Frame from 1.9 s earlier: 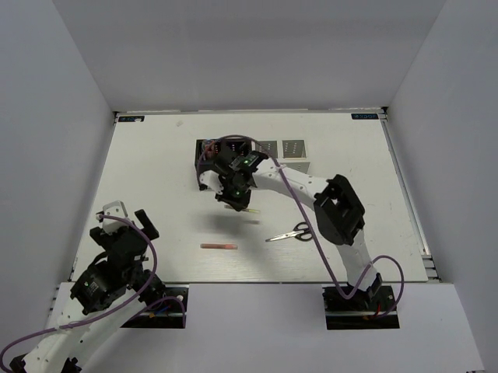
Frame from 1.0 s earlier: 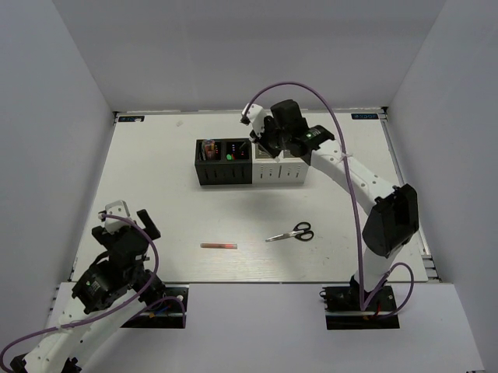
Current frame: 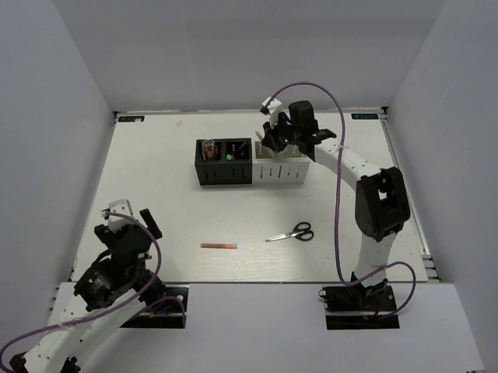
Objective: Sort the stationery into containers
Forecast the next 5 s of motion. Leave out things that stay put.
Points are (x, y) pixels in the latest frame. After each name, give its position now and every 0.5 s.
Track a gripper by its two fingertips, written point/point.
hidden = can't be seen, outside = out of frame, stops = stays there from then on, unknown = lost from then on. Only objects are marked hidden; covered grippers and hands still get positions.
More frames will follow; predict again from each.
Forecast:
yellow highlighter pen: (266, 145) (265, 154) hidden (265, 155) (265, 155) (265, 155) (265, 155) (265, 155) hidden (265, 155) (265, 155)
orange-pink highlighter pen: (219, 246) (219, 246) (219, 246) (219, 246) (219, 246) (219, 246) (219, 245) (223, 233) (237, 192) (259, 152) (263, 137)
robot's left gripper: (119, 226)/(147, 217) (134, 222)/(149, 218) (169, 226)/(195, 232) (144, 222)/(155, 220) (126, 226)/(146, 219) stops
robot's right gripper: (263, 142)/(264, 141) (262, 146)/(262, 146) (236, 219)/(237, 199) (221, 238)/(221, 233) (212, 248)/(214, 238) (215, 249)/(216, 240) (216, 245)/(216, 243) (221, 241)/(221, 240) (237, 199)/(237, 199) (256, 147)/(257, 146) (259, 131)/(260, 131)

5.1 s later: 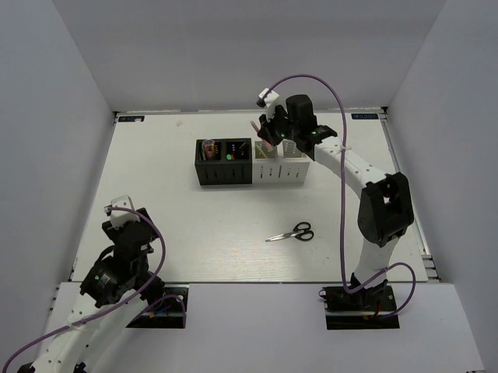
orange-pink highlighter pen: (262, 135) (265, 138) (265, 139) (264, 155) stops
robot's left gripper: (125, 226)/(145, 218) (134, 222)/(156, 217) (165, 220)/(186, 222) (168, 221)/(188, 224) (203, 217)/(203, 217) (280, 210)/(282, 211) (294, 214)/(299, 219) (302, 215)/(308, 220) (300, 217)/(305, 222) (299, 219)/(303, 224) (289, 220)/(292, 224)
robot's right gripper: (259, 133)/(260, 133) (259, 140)/(264, 135) (257, 142)/(264, 136) (258, 144)/(264, 138) (272, 146)/(275, 143) (314, 201)/(318, 199) (332, 216)/(336, 215) stops

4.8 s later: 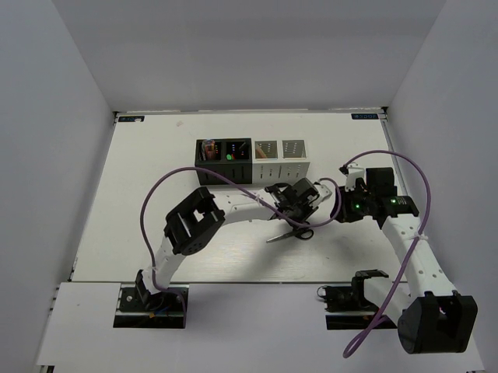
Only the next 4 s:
black-handled scissors: (293, 233) (285, 232) (279, 218) (288, 170) (298, 131) (298, 129) (296, 139) (296, 149) (297, 154)
robot's left gripper: (296, 220)/(299, 224) (287, 221)/(287, 221) (273, 217)/(273, 217) (296, 148)/(296, 148) (296, 112)/(296, 112) (297, 111)/(297, 111) (293, 122)/(293, 122) (287, 128)/(297, 131) (297, 129)/(297, 129)
robot's right gripper: (331, 215)/(337, 214) (331, 215)/(336, 214) (327, 216)/(337, 213) (330, 215)/(330, 215) (327, 217)/(328, 217) (326, 219)/(328, 218) (326, 219)/(327, 219) (324, 220)/(328, 218) (317, 223)/(335, 215)

